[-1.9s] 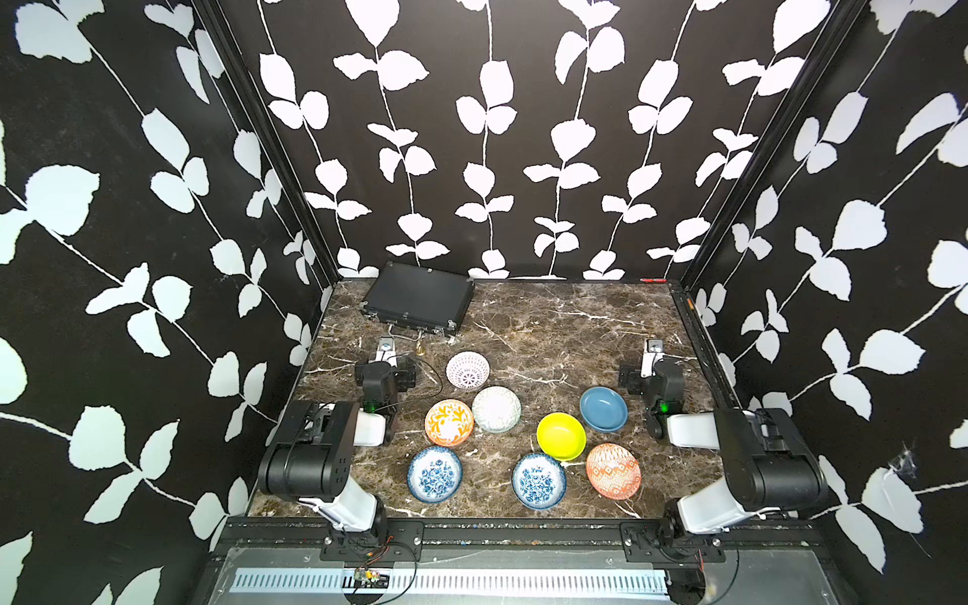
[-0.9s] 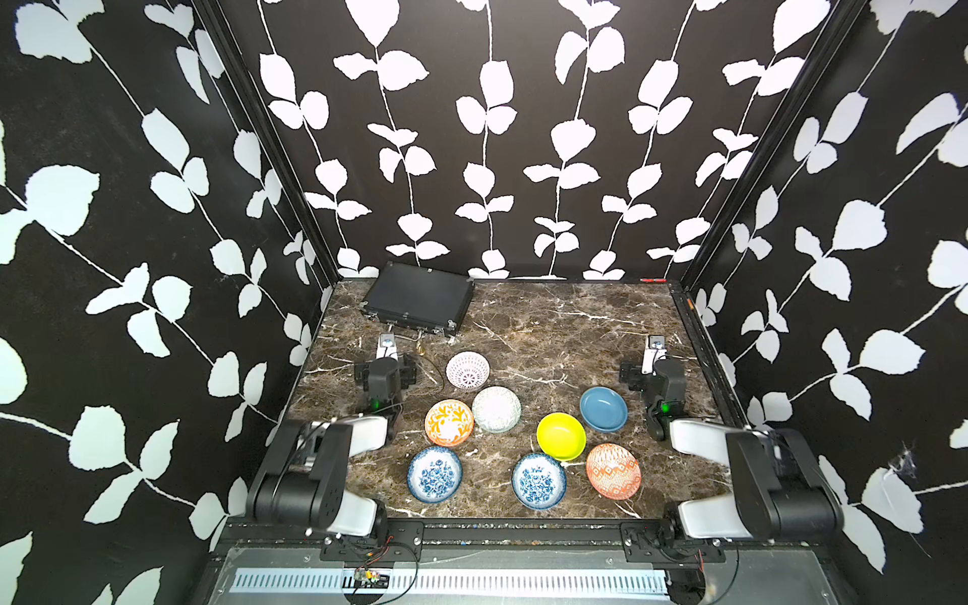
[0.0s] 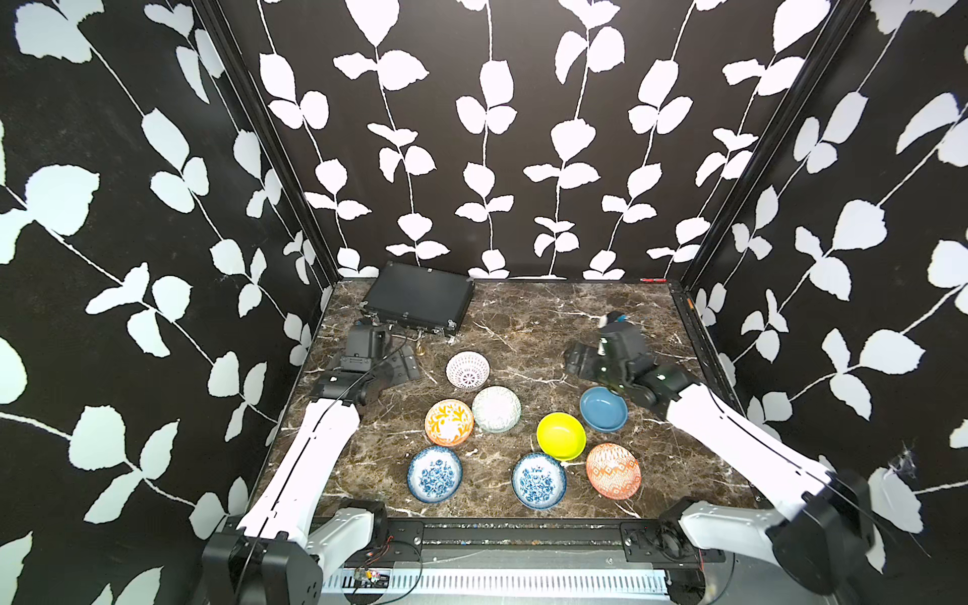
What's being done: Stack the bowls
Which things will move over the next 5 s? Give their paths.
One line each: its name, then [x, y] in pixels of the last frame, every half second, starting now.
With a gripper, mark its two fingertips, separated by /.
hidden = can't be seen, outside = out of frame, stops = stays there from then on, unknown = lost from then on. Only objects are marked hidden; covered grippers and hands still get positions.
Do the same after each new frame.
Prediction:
robot's left gripper: [376, 374]/[414, 360] [421, 370]/[454, 360] [437, 372]/[457, 366] [445, 373]/[453, 371] [448, 369]/[449, 369] [449, 366]/[451, 366] [448, 365]/[458, 363] [433, 371]/[466, 362] [425, 371]/[459, 361] [424, 382]/[457, 369] [419, 385]/[452, 371]
robot's right gripper: [566, 354]/[598, 364] [526, 358]/[557, 362] [522, 361]/[553, 362] [522, 362]/[552, 362] [523, 361]/[552, 361] [523, 361]/[552, 361] [523, 362]/[553, 363] [534, 355]/[566, 358] [592, 401]/[627, 412] [606, 428]/[639, 439] [543, 388]/[572, 390]

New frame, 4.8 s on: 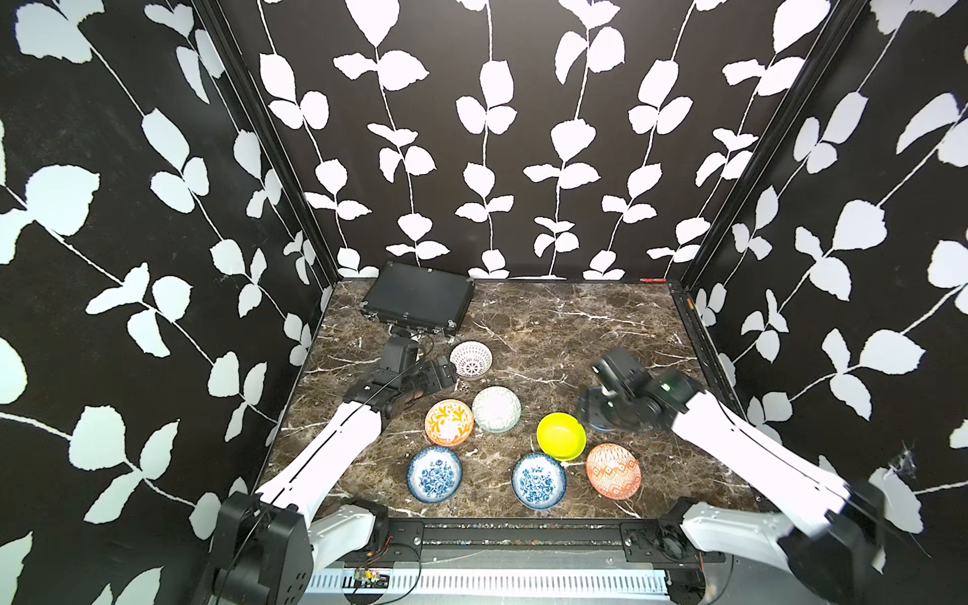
pale green patterned bowl: [496, 410] [496, 410] [496, 410] [496, 410] [496, 410] [496, 410] [496, 410] [496, 410] [492, 404] [504, 400] [498, 368]
robot's right gripper: [576, 413]/[608, 419] [514, 378]/[542, 379] [502, 384]/[527, 384] [498, 391]/[520, 389] [504, 400]/[525, 398] [505, 402]/[525, 400] [506, 403]/[525, 401] [509, 404]/[522, 403] [511, 401]/[512, 401] [526, 402]/[528, 402] [525, 373]/[526, 373]

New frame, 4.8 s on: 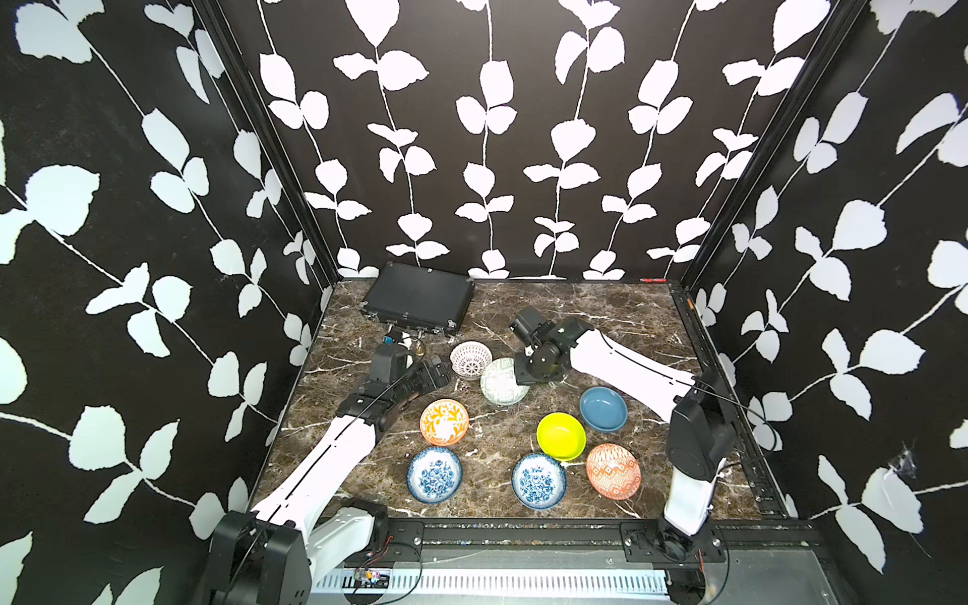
pale green patterned bowl: [505, 383] [487, 345] [475, 352] [470, 354] stops
robot's right gripper: [525, 381]/[526, 381] [506, 345]/[507, 345] [494, 351]/[495, 351] [488, 353]/[489, 353] stops

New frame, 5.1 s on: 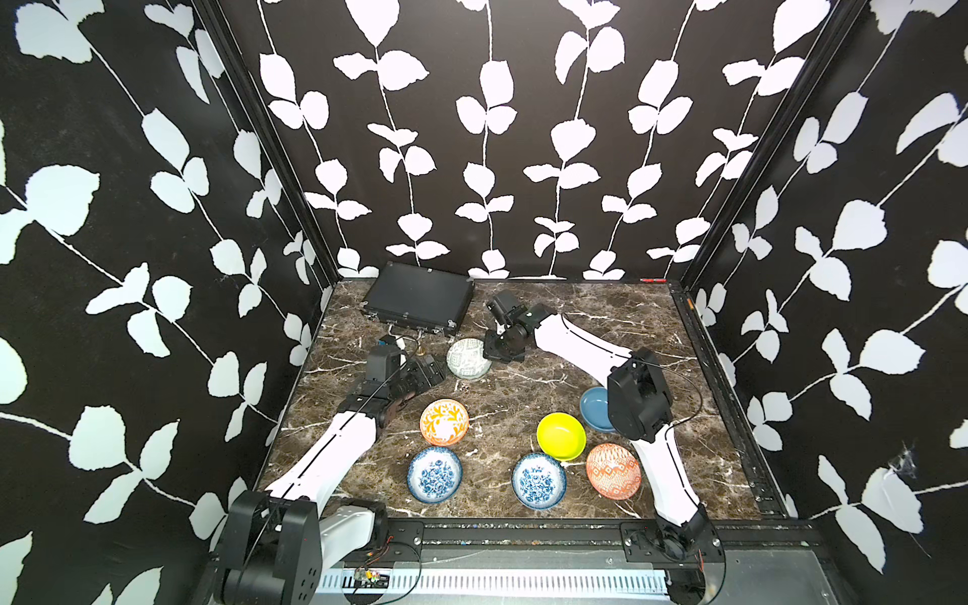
robot's left gripper: [417, 380]/[445, 363] [417, 380]/[445, 363] [418, 381]/[445, 364] [418, 382]/[446, 365] [416, 384]/[444, 366] [407, 403]/[435, 383] [404, 458]/[432, 443] [393, 484]/[425, 469] [405, 478]/[431, 464] [412, 475]/[429, 466] [421, 475]/[427, 473]
robot's right gripper: [489, 359]/[490, 359] [484, 358]/[499, 362] [489, 356]/[512, 360] [474, 427]/[499, 422] [452, 460]/[475, 452] [449, 462]/[471, 453] [483, 431]/[505, 426] [478, 431]/[499, 425] [484, 424]/[505, 420] [488, 417]/[508, 414] [489, 415]/[510, 412]

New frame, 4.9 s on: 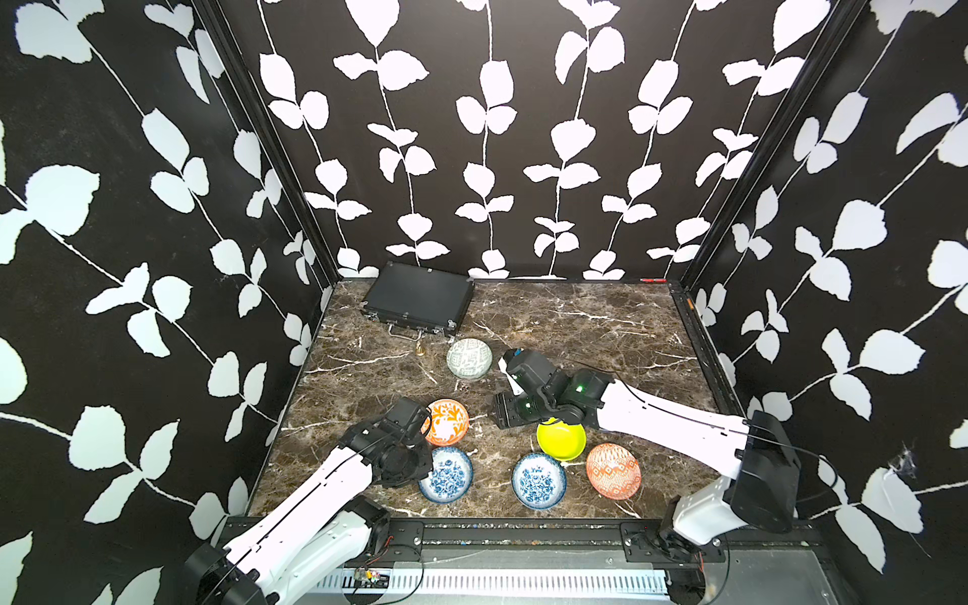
blue and white floral bowl: [445, 475] [449, 469] [466, 443] [489, 409] [499, 397] [503, 395] [517, 370] [524, 357] stops
robot's left gripper: [419, 475]/[427, 471] [426, 473]/[428, 473] [434, 453]/[436, 453] [465, 411]/[467, 410] [474, 400]/[476, 400] [477, 399]/[481, 398] [455, 383]/[496, 379] [412, 388]/[451, 380] [409, 386]/[445, 377] stops
robot's right gripper: [489, 416]/[509, 412] [492, 413]/[513, 410] [495, 408]/[518, 406] [508, 402]/[531, 401] [511, 403]/[527, 403] [521, 398]/[523, 398] [533, 377]/[535, 377] [539, 361]/[541, 362] [534, 367]/[536, 367] stops

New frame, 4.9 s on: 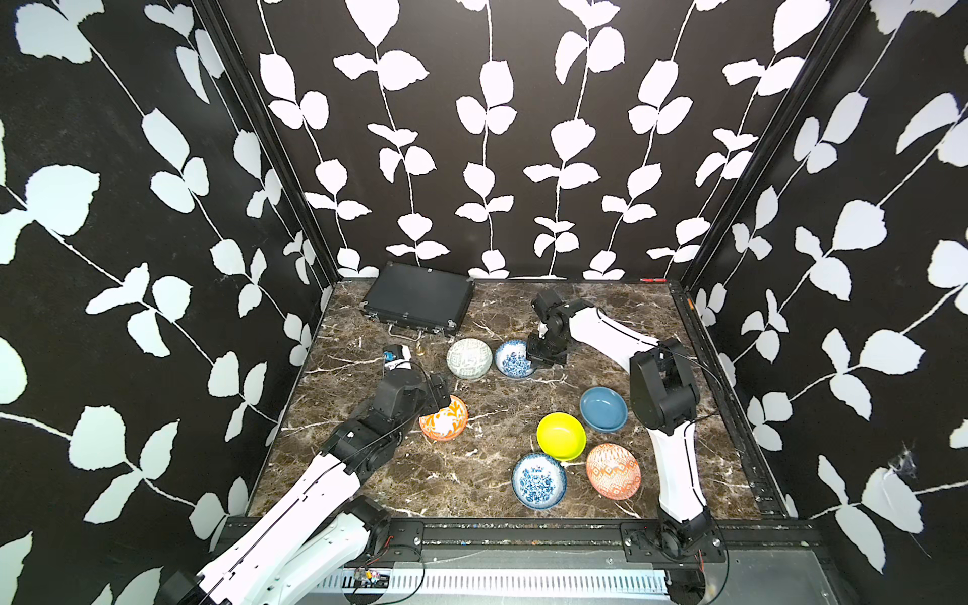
blue and white floral bowl: [538, 481] [538, 481] [538, 481] [538, 481] [538, 481] [538, 481] [538, 481] [537, 481] [528, 474] [518, 467] [520, 437]
robot's left gripper: [409, 386]/[444, 376] [409, 385]/[443, 375] [408, 385]/[443, 375] [408, 385]/[442, 375] [407, 385]/[445, 374] [424, 391]/[461, 383] [441, 406]/[476, 397] [441, 409]/[476, 400] [441, 410]/[476, 401] [441, 410]/[476, 401] [433, 404]/[469, 394]
robot's right gripper: [530, 367]/[532, 367] [529, 372]/[531, 373] [529, 372]/[531, 373] [524, 369]/[535, 373] [525, 361]/[543, 366] [538, 421]/[561, 423] [546, 465]/[569, 465] [548, 468]/[561, 468] [547, 471]/[554, 470] [539, 467]/[541, 467] [540, 451]/[541, 451]

